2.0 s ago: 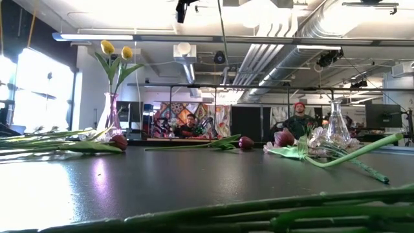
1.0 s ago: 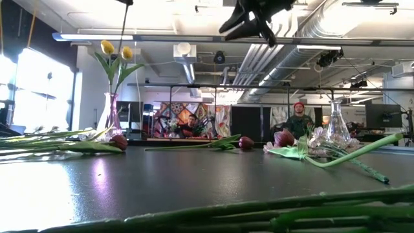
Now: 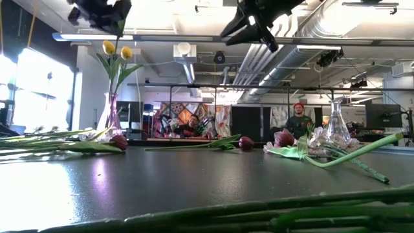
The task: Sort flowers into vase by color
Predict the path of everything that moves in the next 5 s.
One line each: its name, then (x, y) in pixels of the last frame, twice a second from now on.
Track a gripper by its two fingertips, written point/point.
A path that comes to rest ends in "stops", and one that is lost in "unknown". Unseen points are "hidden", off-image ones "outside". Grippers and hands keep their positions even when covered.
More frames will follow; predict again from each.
yellow tulip: (118, 39) (114, 67) (114, 74) stops
left gripper: (119, 36)/(122, 34) (111, 60)/(120, 57) (99, 58)/(113, 54) (83, 55)/(102, 53) (71, 60)/(88, 57) (96, 63)/(104, 49) (151, 63)/(164, 47) (208, 97)/(219, 87) (213, 127)/(224, 126) (200, 143)/(209, 142) (202, 146)/(207, 146)
right gripper: (221, 36)/(226, 44) (235, 60)/(242, 66) (240, 66)/(247, 72) (247, 72)/(255, 78) (259, 81)/(266, 86) (271, 94)/(278, 98) (277, 96)/(284, 101) (287, 85)/(294, 89) (287, 85)/(295, 91) (285, 85)/(294, 90) (283, 85)/(292, 89)

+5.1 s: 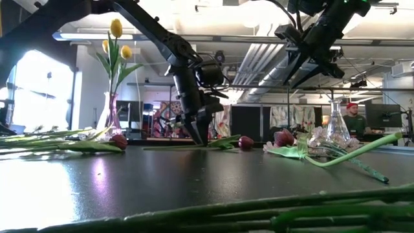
dark red tulip: (213, 144) (214, 138) (221, 108) (239, 49) (246, 23) (257, 24) (283, 31) (309, 38) (327, 43) (334, 47) (333, 66)
left gripper: (202, 146)/(206, 146) (199, 143)/(202, 143) (212, 113)/(215, 112) (235, 54)/(237, 52) (250, 24)/(252, 21) (251, 23)/(253, 19) (244, 37)/(247, 30) (237, 51)/(242, 42) (233, 59)/(238, 49) (233, 59)/(237, 49) (230, 57)/(234, 47)
right gripper: (283, 85)/(291, 89) (280, 83)/(288, 87) (269, 72)/(274, 79) (262, 32)/(267, 41) (254, 9)/(257, 17) (263, 7)/(264, 12) (286, 18)/(287, 21) (308, 28)/(311, 29) (324, 33)/(327, 33) (328, 31)/(332, 30) (326, 38)/(336, 37)

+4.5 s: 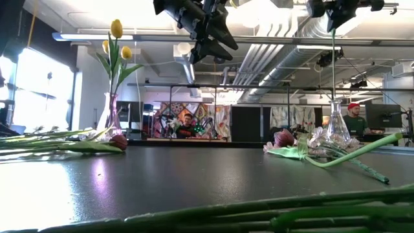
dark red tulip: (334, 47) (333, 66) (332, 85) stops
dark red tulip: (81, 148) (81, 148) (81, 148) (81, 148) (81, 148) (81, 148) (90, 146) (136, 100) (212, 40) (224, 32) (249, 33)
pale blossom sprig with olive stems: (52, 138) (52, 138) (52, 138) (52, 138) (52, 138) (52, 138) (55, 138) (67, 140) stops
left gripper: (233, 59)/(237, 49) (230, 57)/(234, 47) (226, 55)/(231, 45) (188, 39)/(195, 30) (146, 78)/(154, 74) (107, 136)/(118, 136) (122, 143)/(129, 142) (184, 79)/(188, 76) (219, 16)/(220, 13) (225, 3)/(225, 1) (223, 11)/(224, 5)
right gripper: (328, 31)/(332, 30) (326, 38)/(336, 37) (325, 46)/(340, 44) (304, 18)/(316, 28) (281, 6)/(288, 18) (265, 12)/(274, 25) (265, 10)/(275, 23) (280, 29)/(290, 40) (254, 15)/(258, 34) (224, 14)/(226, 28) (242, 22)/(244, 27)

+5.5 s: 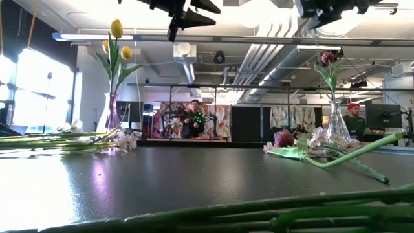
dark red tulip: (310, 38) (333, 45) (333, 48) (329, 64) (327, 78) (325, 81) stops
dark red tulip with curved stem: (320, 150) (320, 150) (320, 150) (320, 150) (320, 150) (320, 150) (320, 150) (323, 151) (315, 139) (297, 117) (279, 96)
left gripper: (216, 23)/(221, 12) (215, 24)/(221, 12) (215, 24)/(220, 13) (215, 26)/(220, 15) (214, 28)/(219, 18) (213, 31)/(218, 21) (211, 37)/(216, 27) (208, 43)/(213, 33) (206, 46)/(211, 37) stops
right gripper: (305, 25)/(309, 28) (325, 33)/(328, 34) (328, 35)/(331, 35) (324, 45)/(330, 44) (310, 38)/(320, 39) (285, 26)/(294, 34) (278, 82)/(291, 88) (284, 130)/(296, 132) (279, 131)/(288, 131) (264, 106)/(271, 107) (250, 81)/(254, 83)

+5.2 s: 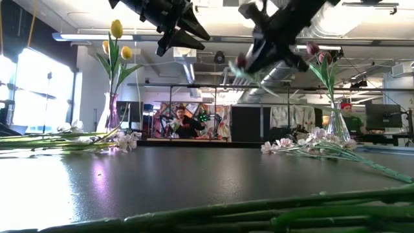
dark red tulip with curved stem: (272, 87) (274, 55) (298, 39) (330, 37) (338, 44) (341, 54) (332, 65) (329, 71) (330, 75) stops
left gripper: (204, 48)/(210, 39) (204, 49)/(209, 40) (204, 50)/(209, 41) (202, 52)/(208, 43) (202, 53)/(208, 45) (202, 53)/(208, 45) (201, 54)/(207, 47) (201, 54)/(207, 46) (202, 53)/(208, 45) (198, 57)/(204, 49) (177, 71)/(181, 65)
right gripper: (245, 71)/(248, 73) (263, 35)/(266, 38) (293, 20)/(296, 22) (327, 11)/(331, 12) (338, 19)/(342, 19) (345, 25)/(349, 25) (329, 35)/(334, 35) (325, 41)/(329, 40) (315, 42)/(325, 44) (318, 50)/(332, 56) (294, 6)/(297, 21)

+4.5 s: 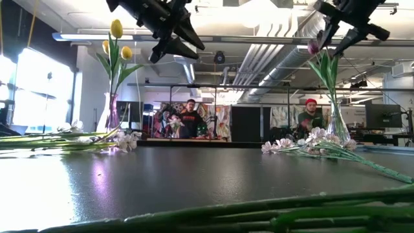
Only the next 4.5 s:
pale blossom sprig with olive stems: (70, 140) (70, 140) (70, 140) (70, 140) (80, 133) hidden hidden hidden hidden hidden
left gripper: (198, 57)/(204, 49) (177, 71)/(181, 65) (66, 105)/(75, 102) (10, 139)/(19, 138) (17, 142)/(24, 141) outside outside outside outside outside
right gripper: (318, 50)/(332, 56) (294, 6)/(297, 21) (290, 4)/(292, 20) (285, 6)/(287, 22) (282, 7)/(285, 23) (276, 11)/(281, 27) (266, 19)/(275, 33) (257, 23)/(269, 37) (251, 13)/(263, 29) (246, 3)/(257, 20)

